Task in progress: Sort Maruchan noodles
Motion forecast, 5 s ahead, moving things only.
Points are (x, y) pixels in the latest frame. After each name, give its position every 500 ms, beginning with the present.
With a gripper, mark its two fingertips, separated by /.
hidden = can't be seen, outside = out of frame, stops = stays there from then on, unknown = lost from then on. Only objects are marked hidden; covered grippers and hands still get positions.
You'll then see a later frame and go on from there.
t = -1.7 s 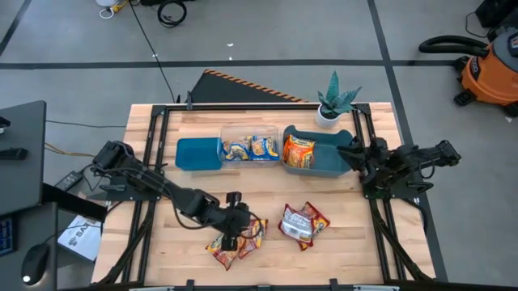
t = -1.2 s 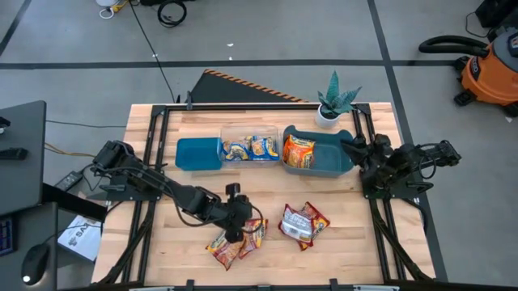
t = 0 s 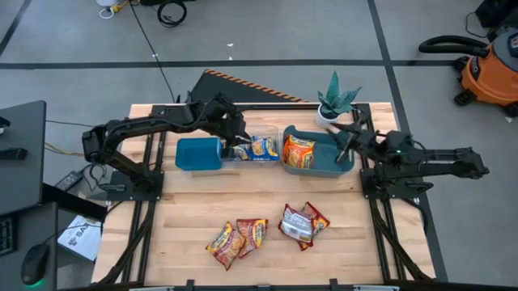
red and yellow noodle packet: (226, 246) (226, 246) (226, 246) (226, 246) (226, 246) (216, 237) (200, 222) (197, 210) stops
robot's left gripper: (251, 140)/(251, 144) (235, 164)/(234, 168) (227, 193)/(226, 197) (229, 214)/(229, 219) (234, 231)/(234, 242) (231, 234)/(230, 245) (204, 213)/(204, 222) (200, 232)/(197, 241) (205, 229)/(202, 237) (204, 224)/(200, 229) (203, 223)/(203, 223)
robot's right gripper: (325, 129)/(328, 123) (293, 154)/(294, 148) (290, 178)/(291, 172) (289, 200)/(289, 193) (280, 203)/(280, 196) (280, 199)/(280, 192) (278, 199)/(278, 192) (278, 202)/(279, 195) stops

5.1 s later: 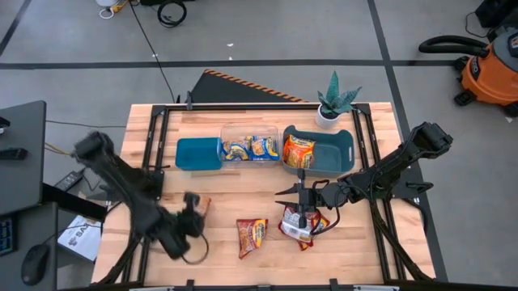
red and yellow noodle packet: (196, 209) (185, 152) (190, 152) (191, 152) (188, 151) stops
small blue plastic container: (198, 154) (198, 154) (198, 154) (197, 153) (193, 151) (190, 150) stops
robot's left gripper: (204, 218)/(204, 218) (198, 152)/(198, 152) (198, 141)/(198, 141) (209, 148)/(210, 149) (211, 155)/(214, 162) (201, 156)/(204, 163) (197, 150)/(200, 157) (218, 184)/(219, 191) (239, 219)/(238, 227) (241, 220)/(240, 229) (241, 225)/(240, 229)

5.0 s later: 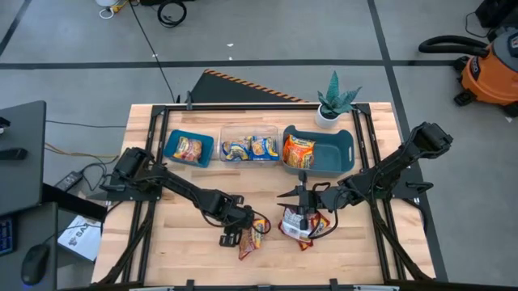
red and yellow noodle packet: (251, 237) (244, 233) (203, 182) (183, 155) (179, 147) stops
robot's left gripper: (241, 225)/(240, 229) (233, 222)/(233, 222) (204, 178)/(204, 179) (183, 143)/(183, 143) (176, 132)/(176, 132) (176, 142)/(178, 145) (173, 130)/(178, 138) (182, 148)/(186, 154) (202, 156)/(204, 161) (223, 179)/(223, 187) (223, 184)/(223, 192)
robot's right gripper: (277, 205)/(277, 198) (277, 205)/(277, 198) (278, 206)/(278, 199) (277, 206)/(277, 199) (278, 206)/(277, 199) (278, 206)/(277, 199) (278, 206)/(277, 199) (278, 206)/(277, 199) (278, 207)/(278, 200) (288, 211)/(289, 204) (313, 223)/(314, 217)

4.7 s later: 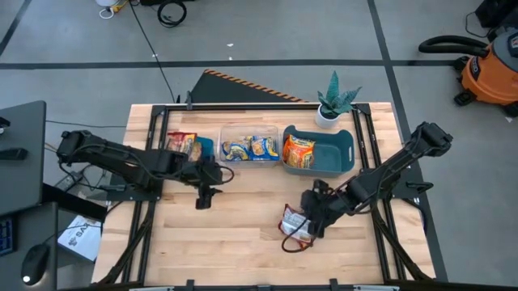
red noodle packet with white label: (296, 225) (296, 225) (296, 225) (287, 219) (274, 217) (270, 212) (270, 209) (272, 207) (237, 167) (201, 139) (195, 148)
robot's left gripper: (224, 184)/(223, 191) (223, 184)/(223, 191) (231, 183)/(231, 191) (250, 198)/(248, 206) (267, 202)/(261, 219) (273, 206)/(266, 222) (272, 205)/(268, 216) (268, 205)/(265, 213) (236, 158)/(237, 166) (195, 138)/(199, 144) (189, 145)/(191, 152)
robot's right gripper: (301, 215)/(302, 209) (316, 223)/(316, 217) (312, 221)/(312, 221) (296, 221)/(296, 221) (283, 219)/(283, 219) (274, 207)/(274, 207) (272, 202)/(272, 201) (280, 197)/(279, 190) (291, 195)/(291, 185) (287, 196)/(288, 187) (285, 199)/(286, 189)

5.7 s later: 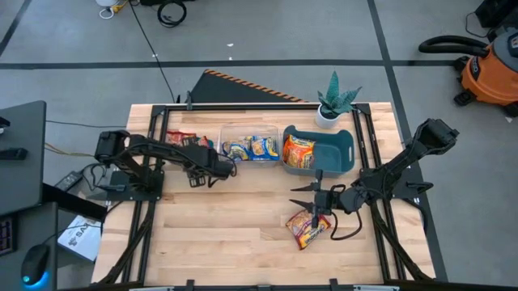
red and yellow noodle packet: (308, 226) (308, 226) (308, 226) (308, 226) (308, 226) (308, 226) (308, 226) (309, 226) (305, 226) (261, 189) (216, 156)
robot's left gripper: (190, 152)/(193, 165) (200, 150)/(204, 163) (198, 150)/(201, 160) (226, 173)/(227, 183) (255, 200)/(255, 211) (283, 211)/(281, 222) (289, 220)/(287, 231) (292, 218)/(291, 228) (293, 222)/(293, 223) (264, 191)/(264, 191) (210, 147)/(210, 147)
robot's right gripper: (290, 200)/(290, 191) (290, 201)/(291, 192) (290, 202)/(290, 192) (292, 204)/(292, 195) (292, 211)/(292, 203) (307, 218)/(307, 211) (301, 205)/(302, 198) (301, 206)/(302, 199) (301, 204)/(302, 197) (302, 200)/(304, 193) (302, 199)/(303, 193)

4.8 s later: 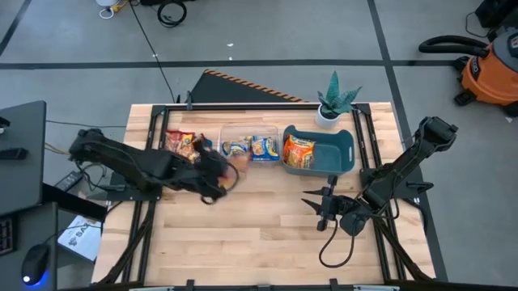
red and yellow noodle packet: (234, 167) (189, 140) (189, 133) (186, 141) (185, 145) stops
robot's left gripper: (231, 164)/(231, 164) (183, 135)/(183, 135) (177, 129)/(177, 129) (172, 149)/(172, 149) (171, 155)/(175, 158) (185, 142)/(189, 146) (191, 139)/(195, 142) (217, 159)/(218, 163) (214, 160)/(214, 160) (206, 157)/(206, 157) (205, 162)/(205, 163)
robot's right gripper: (302, 199)/(303, 193) (301, 199)/(303, 192) (300, 199)/(301, 192) (300, 199)/(301, 192) (299, 200)/(301, 193) (299, 199)/(301, 192) (299, 199)/(301, 192) (302, 203)/(303, 196) (312, 193)/(312, 191) (318, 175)/(318, 174) (327, 166)/(327, 166)

